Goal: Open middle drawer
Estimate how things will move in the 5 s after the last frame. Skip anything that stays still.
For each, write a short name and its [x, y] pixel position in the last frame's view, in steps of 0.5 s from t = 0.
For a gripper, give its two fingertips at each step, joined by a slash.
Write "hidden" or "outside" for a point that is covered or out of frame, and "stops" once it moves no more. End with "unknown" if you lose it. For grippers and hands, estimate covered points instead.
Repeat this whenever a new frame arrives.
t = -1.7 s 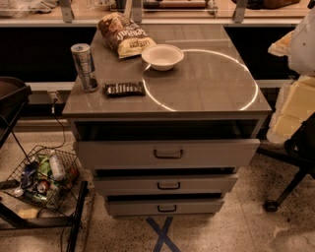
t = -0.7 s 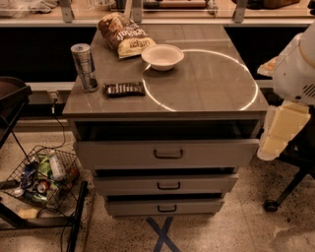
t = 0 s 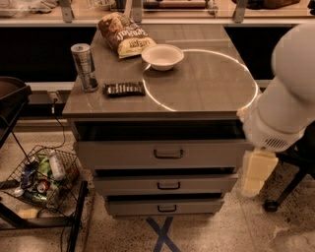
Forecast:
robot gripper: [238, 113]/[249, 193] [232, 148]/[242, 227] [230, 160]/[239, 239] [212, 176]/[219, 249] [197, 188]/[205, 250] [189, 191]/[199, 250] [182, 187]/[190, 245] [175, 179]/[182, 235] [173, 178]/[180, 232] [172, 179]/[179, 232] [170, 183]/[175, 234]

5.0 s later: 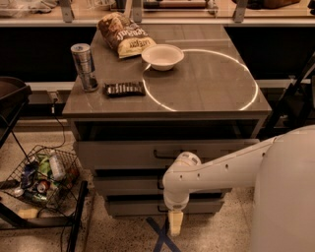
gray drawer with dark handle: [166, 181] [166, 181] [166, 182] [166, 185] [166, 191] stops
robot gripper: [170, 183]/[175, 234] [168, 184]/[171, 234] [168, 189]/[170, 227] [168, 196]/[169, 218] [169, 205]/[169, 211] [169, 205]/[170, 211] [170, 207]/[170, 212] [170, 209]/[170, 214] [169, 208]/[169, 214] [171, 206]/[171, 212] [181, 198]/[181, 203]

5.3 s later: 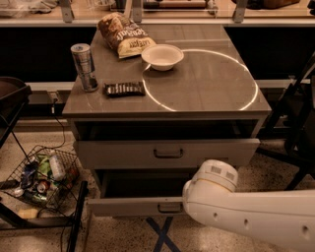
gray drawer with dark handle: [166, 193] [166, 193] [166, 193] [166, 193] [166, 193] [166, 193] [166, 193] [166, 193] [166, 194] [167, 198] [167, 204]
robot gripper: [189, 191]/[190, 196] [198, 185]/[199, 190] [205, 179]/[206, 184] [207, 179]/[208, 184] [208, 180]/[209, 185] [206, 182]/[207, 187] [205, 185]/[206, 190] [203, 188]/[204, 192] [201, 192]/[202, 197] [199, 199]/[200, 204] [199, 209]/[200, 214]

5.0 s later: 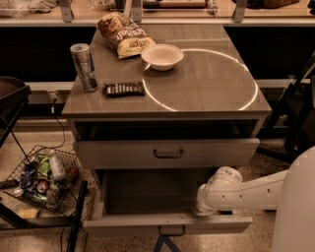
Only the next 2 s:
gray drawer with dark handle: [167, 204] [168, 210] [169, 220] [169, 224] [168, 224]
robot gripper: [199, 209]/[200, 214] [201, 221]/[202, 226] [203, 239]/[203, 242] [203, 250]/[203, 250] [201, 249]/[202, 250]

